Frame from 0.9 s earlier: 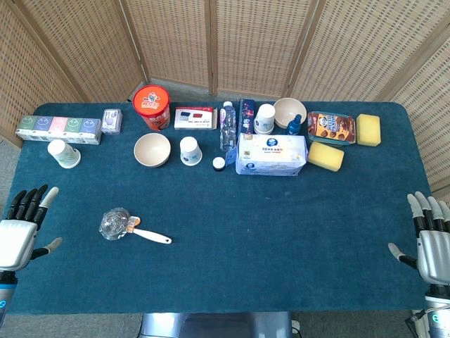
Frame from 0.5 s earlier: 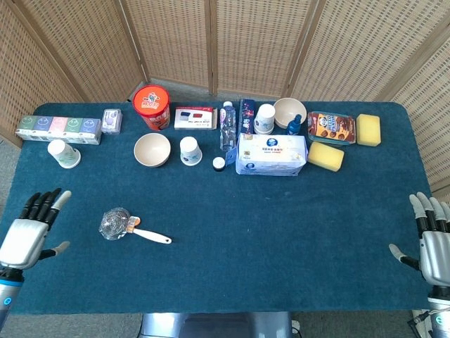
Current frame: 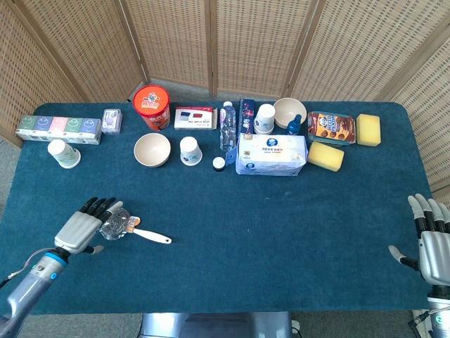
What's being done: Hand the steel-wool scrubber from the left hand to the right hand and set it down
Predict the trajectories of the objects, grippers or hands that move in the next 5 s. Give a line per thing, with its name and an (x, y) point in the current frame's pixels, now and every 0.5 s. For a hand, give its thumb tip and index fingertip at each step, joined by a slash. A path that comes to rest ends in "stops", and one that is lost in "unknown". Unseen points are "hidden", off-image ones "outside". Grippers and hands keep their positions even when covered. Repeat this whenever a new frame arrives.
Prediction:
steel-wool scrubber with white handle: (127, 227) (127, 227) (128, 227) (130, 224) (155, 218) (199, 217) (240, 220) (250, 218) (256, 217) (262, 219) (264, 220)
left robot hand: (102, 247)/(122, 203) (111, 243)/(131, 200) (111, 242)/(126, 209) (114, 241)/(127, 208) (139, 233)/(153, 199) (181, 231)/(196, 197) (222, 234)/(236, 201) (231, 232)/(245, 198) (237, 231)/(250, 196) (242, 234)/(256, 198) (245, 236)/(258, 199)
right robot hand: (390, 246)/(410, 197) (390, 247)/(411, 197) (390, 247)/(410, 197) (383, 251)/(399, 200) (356, 250)/(361, 199) (328, 242)/(323, 192) (314, 237)/(306, 187) (300, 240)/(290, 192) (293, 238)/(283, 190) (284, 233)/(274, 186) (280, 228)/(273, 198)

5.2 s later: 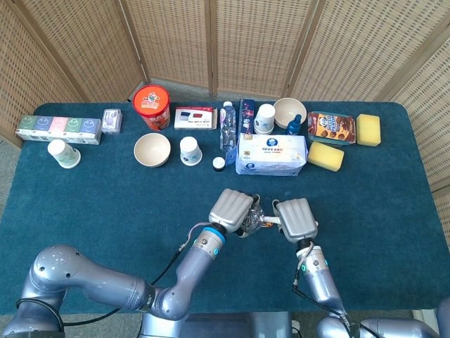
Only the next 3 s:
steel-wool scrubber with white handle: (264, 219) (264, 219) (265, 216) (268, 215) (277, 210) (284, 207) (290, 204)
left robot hand: (245, 235)/(259, 198) (246, 235)/(259, 197) (245, 234)/(262, 194) (243, 228)/(263, 182) (205, 217)/(226, 168) (121, 211)/(136, 164) (52, 219)/(58, 168)
right robot hand: (281, 227)/(274, 205) (281, 228)/(274, 209) (281, 228)/(275, 210) (286, 227)/(281, 209) (296, 224)/(292, 207) (303, 221)/(300, 204) (310, 218)/(307, 200)

